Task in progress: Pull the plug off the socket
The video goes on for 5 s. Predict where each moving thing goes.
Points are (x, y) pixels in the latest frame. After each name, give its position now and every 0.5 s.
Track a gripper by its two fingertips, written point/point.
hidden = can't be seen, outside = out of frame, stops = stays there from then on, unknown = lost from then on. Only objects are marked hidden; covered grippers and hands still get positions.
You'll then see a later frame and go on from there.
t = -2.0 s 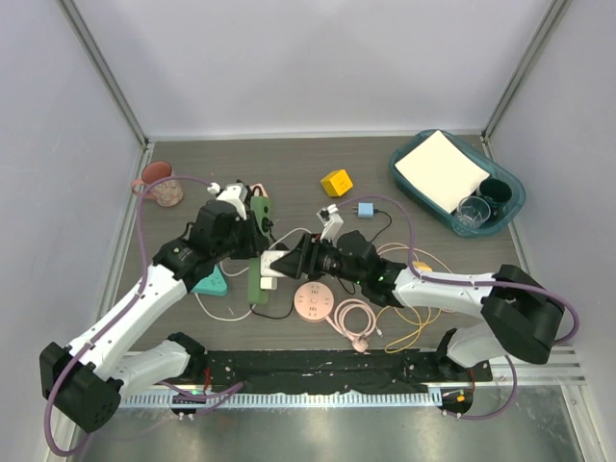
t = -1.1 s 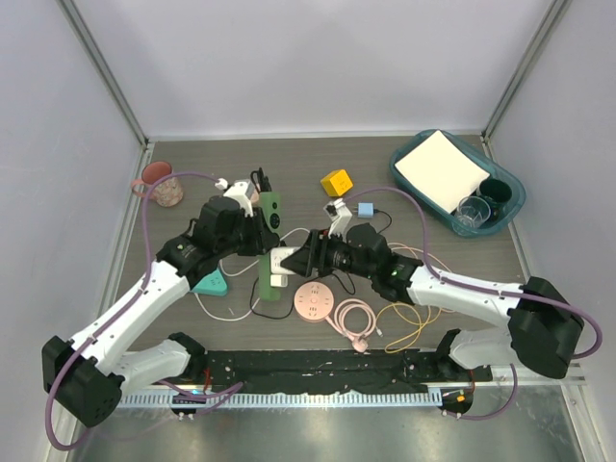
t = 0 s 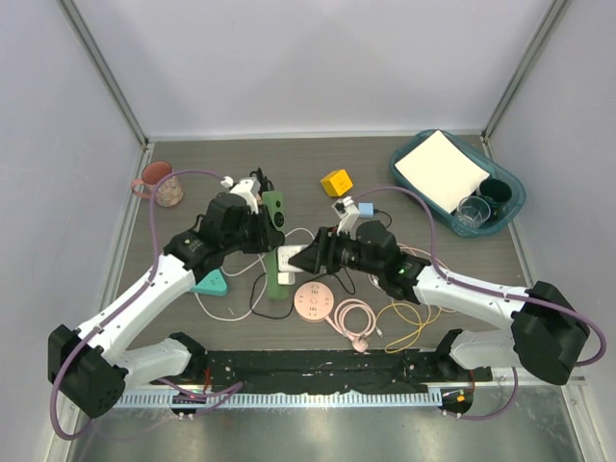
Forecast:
green power strip: (275, 245) (258, 247) (242, 249) (236, 249) (238, 250) (242, 252) (243, 251) (243, 250) (251, 249) (257, 248) (260, 247)
white cube adapter: (291, 258) (300, 235) (310, 212) (310, 205) (313, 201) (319, 197) stops
small white plug: (286, 278) (269, 279) (251, 280) (246, 279) (249, 281) (253, 282) (253, 283) (252, 283) (260, 281) (264, 280) (268, 279)
robot's left gripper: (270, 238)/(279, 237) (241, 244)/(252, 244) (237, 240)/(248, 240) (235, 239)/(245, 239) (239, 242)/(249, 242) (242, 244)/(253, 243) (243, 242)/(253, 242) (243, 242)/(253, 242) (250, 240)/(259, 240) (255, 238)/(264, 239) (258, 237)/(268, 238)
robot's right gripper: (293, 259)/(306, 255) (297, 248)/(309, 245) (316, 212)/(330, 215) (303, 204)/(322, 211) (312, 192)/(335, 198) (270, 267)/(287, 264) (253, 279)/(269, 277) (246, 279)/(251, 279) (257, 276)/(261, 276) (261, 276)/(265, 276) (267, 274)/(271, 274)

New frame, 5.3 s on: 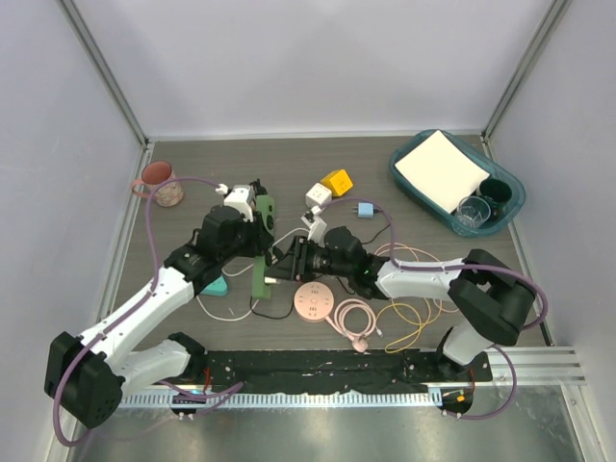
green power strip: (263, 246) (269, 244) (270, 242) (273, 241) (279, 239) (282, 237) (287, 235) (261, 228) (257, 224) stops
small white plug: (271, 278) (279, 275) (281, 273) (284, 271) (288, 270) (294, 267) (301, 266) (311, 255) (316, 247) (323, 239) (329, 248)
robot's left gripper: (260, 236)/(270, 237) (264, 233)/(275, 234) (265, 231)/(275, 231) (270, 229)/(280, 230) (275, 227)/(285, 229) (277, 223)/(288, 225) (280, 222)/(291, 226) (258, 227)/(258, 227) (233, 214)/(246, 214) (238, 225)/(250, 224) (237, 225)/(248, 223)
robot's right gripper: (268, 272)/(273, 272) (277, 268)/(282, 268) (278, 265)/(283, 265) (282, 264)/(288, 264) (284, 264)/(289, 265) (292, 260)/(297, 260) (296, 260)/(301, 260) (305, 252)/(310, 251) (312, 239)/(319, 238) (320, 234)/(327, 234) (320, 236)/(336, 236)

